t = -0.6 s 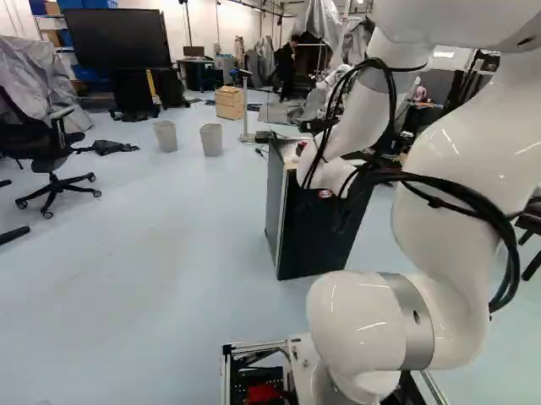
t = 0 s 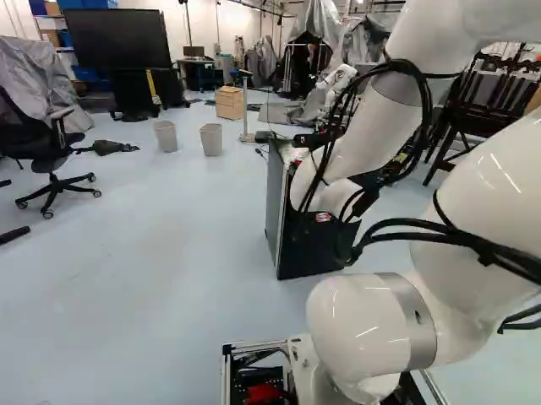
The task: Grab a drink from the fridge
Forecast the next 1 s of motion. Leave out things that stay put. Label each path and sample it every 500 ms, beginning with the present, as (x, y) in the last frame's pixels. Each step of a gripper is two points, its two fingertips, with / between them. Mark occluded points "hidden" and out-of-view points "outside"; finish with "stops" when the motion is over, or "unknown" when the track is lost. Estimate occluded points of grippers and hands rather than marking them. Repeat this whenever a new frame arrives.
robot gripper: (323, 162)/(341, 165) (313, 175)/(331, 177) (311, 179)/(330, 181)

